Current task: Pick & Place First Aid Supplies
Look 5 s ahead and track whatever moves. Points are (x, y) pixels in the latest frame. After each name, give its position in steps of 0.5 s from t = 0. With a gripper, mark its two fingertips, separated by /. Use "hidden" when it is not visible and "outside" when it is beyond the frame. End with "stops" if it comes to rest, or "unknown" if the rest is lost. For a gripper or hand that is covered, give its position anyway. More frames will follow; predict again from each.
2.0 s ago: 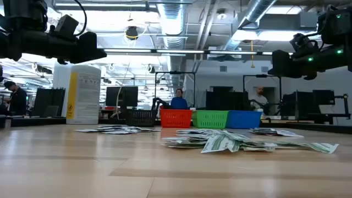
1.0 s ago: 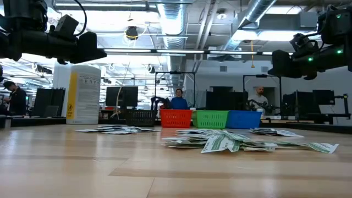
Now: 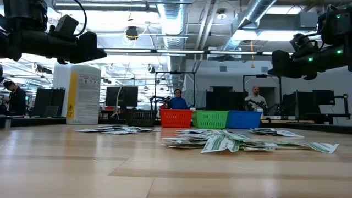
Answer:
robot's left gripper: (101, 56)/(106, 55) (101, 56)/(106, 55) (106, 58)/(109, 54) (116, 70)/(117, 63) (114, 66)/(116, 62) (119, 59)/(121, 54) (121, 68)/(122, 64) (139, 79)/(139, 76) (139, 80)/(140, 79) (138, 83)/(139, 82) (138, 83)/(139, 81)
robot's right gripper: (269, 73)/(269, 73) (270, 73)/(270, 73) (264, 71)/(264, 71) (260, 69)/(260, 69) (266, 44)/(266, 44) (262, 58)/(262, 58) (258, 93)/(258, 93) (254, 96)/(252, 96) (236, 97)/(234, 96) (237, 103)/(235, 101) (259, 120)/(256, 118)

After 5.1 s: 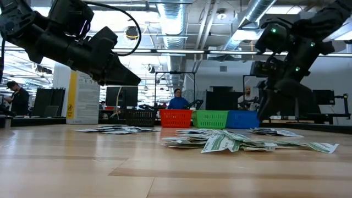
blue-grey first aid packet: (265, 130) (265, 130) (265, 130) (264, 130) (263, 129) (261, 127) (260, 125) (254, 117) (246, 106) (238, 96) (237, 98)
robot's right gripper: (261, 120)/(258, 118) (275, 124)/(271, 123) (277, 125)/(272, 123) (279, 132)/(274, 129) (278, 132)/(274, 130) (275, 130)/(275, 130) (270, 120)/(270, 120) (262, 108)/(262, 108) (245, 92)/(245, 92) (240, 90)/(240, 90) (241, 95)/(241, 95)

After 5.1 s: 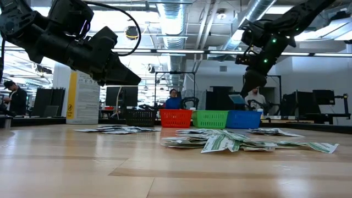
robot's right gripper: (241, 95)/(241, 95) (240, 98)/(240, 98) (241, 102)/(241, 102) (240, 100)/(240, 100) (237, 115)/(237, 115) (234, 102)/(235, 102) (243, 92)/(242, 92) (259, 101)/(258, 102) (259, 103)/(257, 102) (272, 122)/(274, 121) (270, 123)/(273, 123)

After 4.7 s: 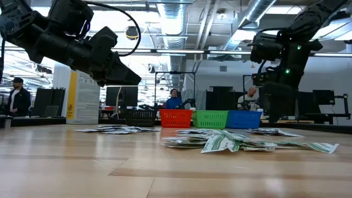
white first aid packet: (267, 130) (267, 130) (267, 130) (267, 130) (267, 130) (267, 130) (267, 130) (266, 129) (265, 128) (260, 127) (259, 129)
robot's right gripper: (271, 123)/(273, 122) (271, 123)/(274, 123) (276, 130)/(279, 131) (272, 128)/(275, 131) (273, 128)/(276, 131) (275, 129)/(277, 131) (275, 130)/(276, 131) (275, 130)/(275, 130) (271, 126)/(271, 126) (259, 112)/(259, 112) (255, 105)/(255, 105)

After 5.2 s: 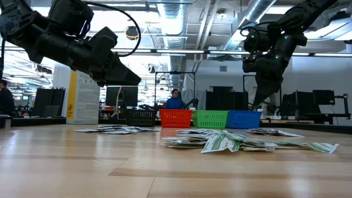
robot's right gripper: (255, 105)/(255, 105) (254, 104)/(252, 105) (252, 121)/(251, 120) (254, 129)/(253, 127) (253, 129)/(252, 127) (253, 129)/(252, 128) (252, 128)/(252, 127) (260, 127)/(261, 126) (261, 128)/(264, 126) (261, 133)/(265, 132) (264, 138)/(267, 137)

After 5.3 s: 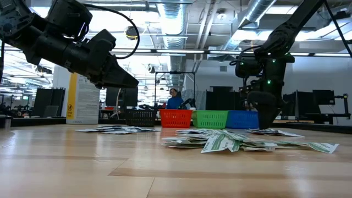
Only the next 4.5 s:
white first aid packet: (260, 130) (260, 130) (261, 130) (262, 124) (251, 103) (238, 95) (241, 111) hidden hidden hidden
robot's right gripper: (265, 138)/(267, 137) (267, 137)/(269, 136) (267, 132)/(268, 132) (268, 128)/(268, 128) (249, 97)/(249, 97) (239, 100)/(239, 100) (244, 112)/(244, 112) (240, 112)/(241, 112) (238, 107)/(240, 106) (247, 98)/(247, 98)

